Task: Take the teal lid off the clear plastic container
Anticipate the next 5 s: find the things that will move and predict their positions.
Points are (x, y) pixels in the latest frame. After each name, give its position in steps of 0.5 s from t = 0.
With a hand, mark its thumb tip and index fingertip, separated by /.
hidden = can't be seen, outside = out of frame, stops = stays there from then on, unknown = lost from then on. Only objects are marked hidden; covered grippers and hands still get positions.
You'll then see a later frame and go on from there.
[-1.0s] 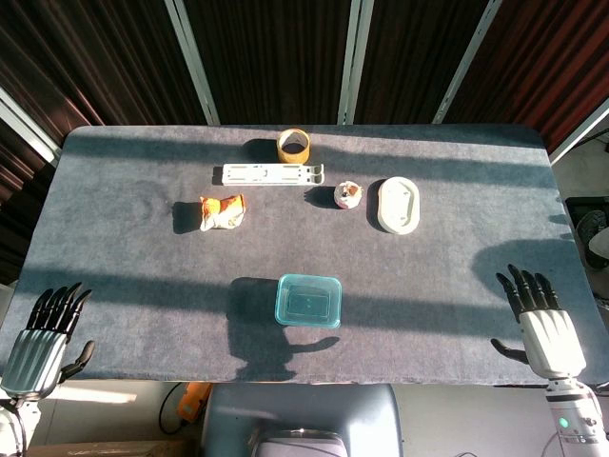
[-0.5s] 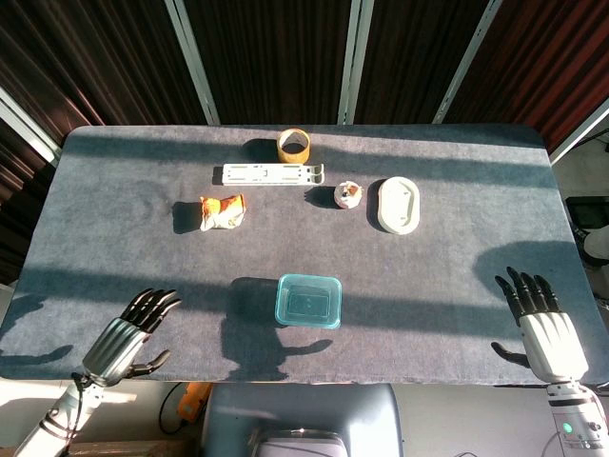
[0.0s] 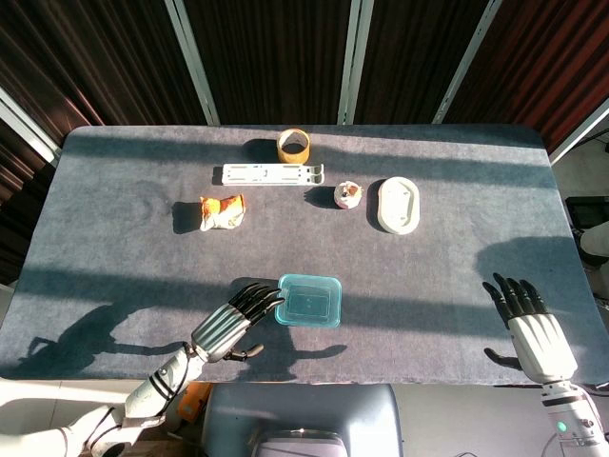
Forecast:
teal plastic lid: (308, 301) (308, 301) (310, 301) (318, 312) (324, 321) (324, 321) (324, 320) (326, 319) (332, 320) (334, 323) (336, 307)
clear plastic container: (308, 302) (308, 302) (310, 302) (318, 313) (324, 322) (324, 322) (324, 321) (326, 320) (332, 322) stops
left robot hand: (262, 347)/(284, 300) (286, 336)/(312, 292) (284, 330)/(311, 282) (292, 339)/(321, 289) (298, 347)/(328, 297) (299, 347)/(328, 297) (299, 347)/(327, 297) (301, 347)/(327, 299) (301, 349)/(330, 304) (300, 349)/(329, 304) (303, 331)/(325, 287)
right robot hand: (485, 349)/(483, 283) (489, 348)/(488, 281) (488, 348)/(487, 281) (446, 343)/(433, 285) (389, 343)/(372, 309) (353, 351)/(342, 337) (349, 352)/(338, 337) (350, 348)/(339, 332) (352, 338)/(340, 323) (353, 340)/(345, 328) (354, 327)/(351, 318)

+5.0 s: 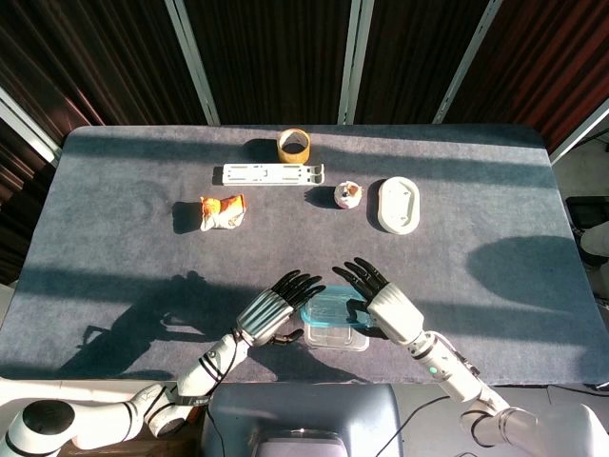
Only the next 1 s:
teal plastic lid: (336, 307) (387, 268) (406, 290)
left robot hand: (303, 331)/(325, 287) (237, 305)/(252, 257) (159, 327)/(167, 276)
right robot hand: (354, 327)/(351, 318) (400, 289)/(401, 282) (417, 317)/(403, 272)

